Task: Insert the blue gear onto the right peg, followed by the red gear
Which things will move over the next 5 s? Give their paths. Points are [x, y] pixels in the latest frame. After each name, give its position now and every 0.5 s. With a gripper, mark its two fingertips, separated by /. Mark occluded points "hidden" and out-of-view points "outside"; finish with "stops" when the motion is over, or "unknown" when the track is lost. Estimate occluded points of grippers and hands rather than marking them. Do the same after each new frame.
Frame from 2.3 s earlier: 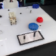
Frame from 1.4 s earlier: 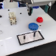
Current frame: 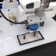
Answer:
blue gear: [34, 27] [35, 27] [36, 25] [38, 24] [41, 24] [42, 26] [40, 30] [38, 32] [37, 32] [36, 32] [36, 31]
robot gripper: [28, 29]/[41, 26] [30, 28]/[40, 26] [31, 27]/[41, 25] [33, 26]/[44, 24] [35, 26]/[46, 24] [36, 29]/[48, 26] [34, 33]/[46, 30] [32, 34]/[43, 32] [31, 34]/[42, 32] [30, 34]/[41, 32] [30, 34]/[42, 31]

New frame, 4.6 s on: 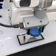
blue gear: [35, 32] [36, 31] [36, 31] [36, 33] [35, 35] [35, 36] stops
robot gripper: [30, 34]/[41, 32] [30, 33]/[42, 31] [30, 33]/[42, 31] [30, 35]/[42, 33] [30, 37]/[41, 35] [27, 37]/[42, 33] [27, 30]/[43, 27] [30, 25]/[44, 22] [33, 22]/[46, 20] [36, 20]/[48, 17] [35, 21]/[46, 19]

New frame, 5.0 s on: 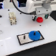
red gear: [40, 20] [40, 20] [41, 19] [44, 17] [46, 15] [45, 16] [43, 21] [41, 27] [40, 29] [39, 30] [35, 32]
robot gripper: [35, 21]/[46, 19] [34, 22]/[45, 20] [38, 20]/[45, 19] [40, 18]/[47, 17] [42, 17]/[49, 16] [41, 18]/[49, 17] [39, 23]/[47, 21] [37, 29]/[45, 27] [35, 31]/[44, 29] [34, 32]/[43, 30] [31, 34]/[40, 32]

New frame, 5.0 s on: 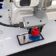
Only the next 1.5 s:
red gear: [35, 32] [36, 31] [36, 32] [35, 33]
robot gripper: [31, 34]/[40, 32] [32, 33]/[40, 31] [31, 34]/[40, 32] [31, 35]/[39, 34]

